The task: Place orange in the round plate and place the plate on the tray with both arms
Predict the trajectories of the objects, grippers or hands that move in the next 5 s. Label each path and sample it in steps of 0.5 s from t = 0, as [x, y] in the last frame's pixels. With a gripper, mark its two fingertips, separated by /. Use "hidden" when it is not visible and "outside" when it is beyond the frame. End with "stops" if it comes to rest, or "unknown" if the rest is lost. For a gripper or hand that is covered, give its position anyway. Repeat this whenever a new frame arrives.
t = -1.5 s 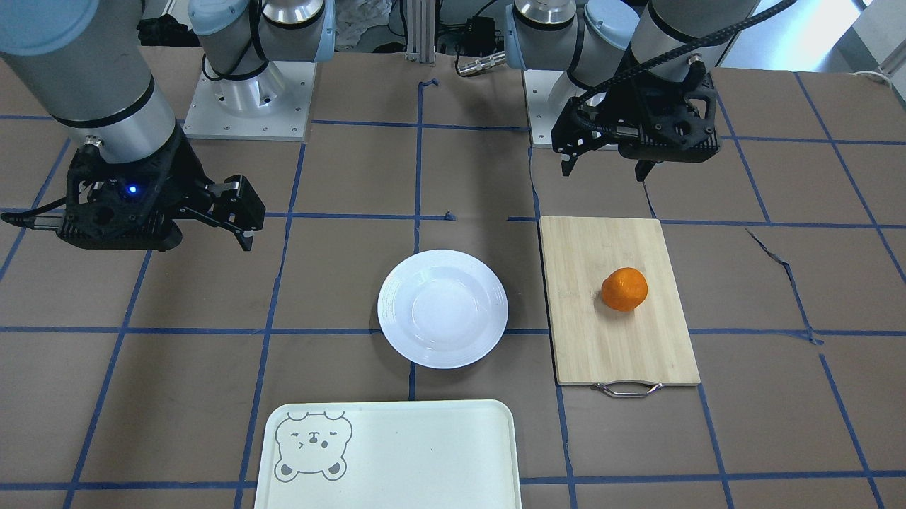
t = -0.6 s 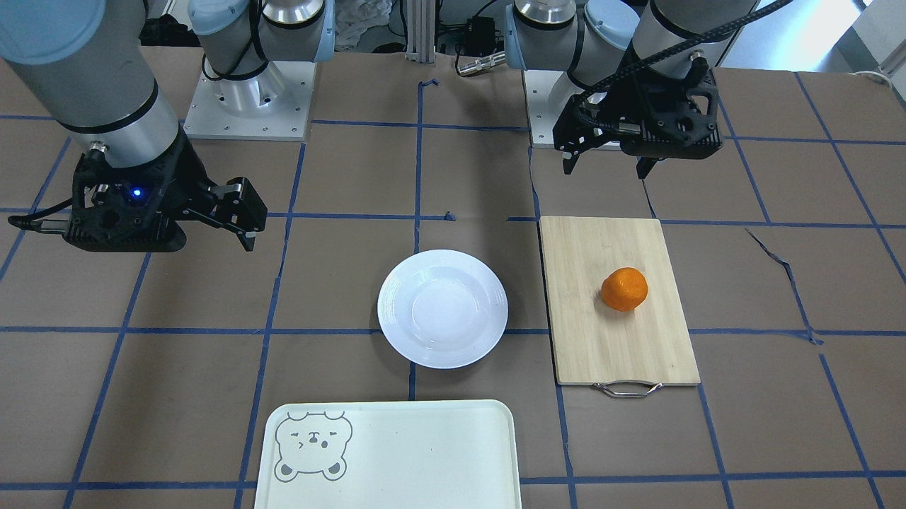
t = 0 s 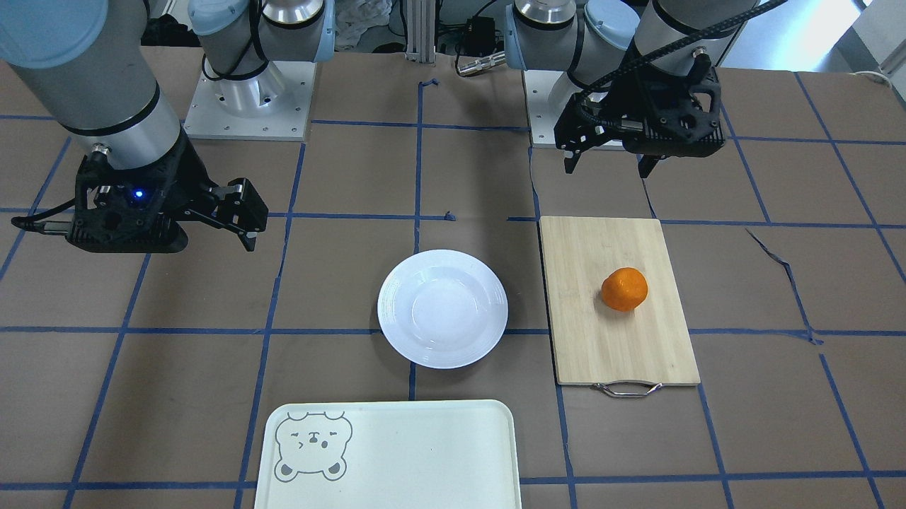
orange: [624, 288] [624, 288] [624, 288] [624, 288] [622, 288] [619, 288] [586, 288] [523, 288] [459, 288] [456, 293] [453, 297]
robot's left gripper: [640, 169]/[573, 166] [646, 175]/[579, 175] [672, 227]/[613, 233] [665, 266]/[613, 272] [656, 276]/[607, 282] [644, 282]/[607, 286] [632, 286]/[595, 290] [571, 285]/[533, 290] [485, 279]/[448, 286] [479, 289]/[430, 298] [524, 268]/[467, 279]
robot's right gripper: [250, 246]/[174, 246] [250, 246]/[175, 246] [250, 246]/[175, 245] [251, 246]/[175, 246] [252, 246]/[176, 246] [252, 247]/[177, 247] [253, 248]/[177, 248] [252, 248]/[177, 248] [252, 250]/[177, 250] [253, 252]/[177, 252] [288, 280]/[221, 284]

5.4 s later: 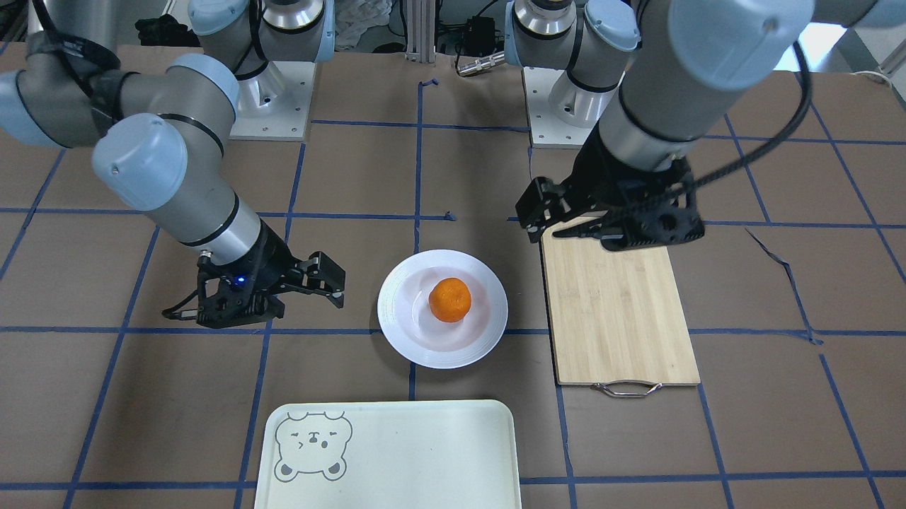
orange: [450, 300] [450, 300] [450, 300] [450, 300] [450, 303] [446, 323] [442, 344] [415, 417] [398, 476] [398, 495] [393, 489]
white round plate: [442, 308] [442, 308] [442, 308] [442, 308] [441, 311] [435, 332] [428, 352] [399, 420] [379, 471] [375, 487] [377, 488]
robot's left gripper: [602, 223]/[535, 232] [652, 167]/[583, 177] [647, 152]/[580, 162] [646, 180]/[579, 189] [647, 189]/[581, 198] [647, 190]/[582, 199] [647, 189]/[581, 198] [650, 192]/[581, 194] [656, 185]/[586, 187] stops
robot's right gripper: [339, 303]/[284, 312] [383, 320]/[338, 326] [410, 314]/[369, 319] [414, 306]/[379, 309] [413, 304]/[390, 306] [409, 311]/[406, 311] [388, 345]/[385, 345] [346, 419]/[342, 418] [338, 463]/[335, 461] [336, 475]/[321, 468] [292, 464]/[237, 449]

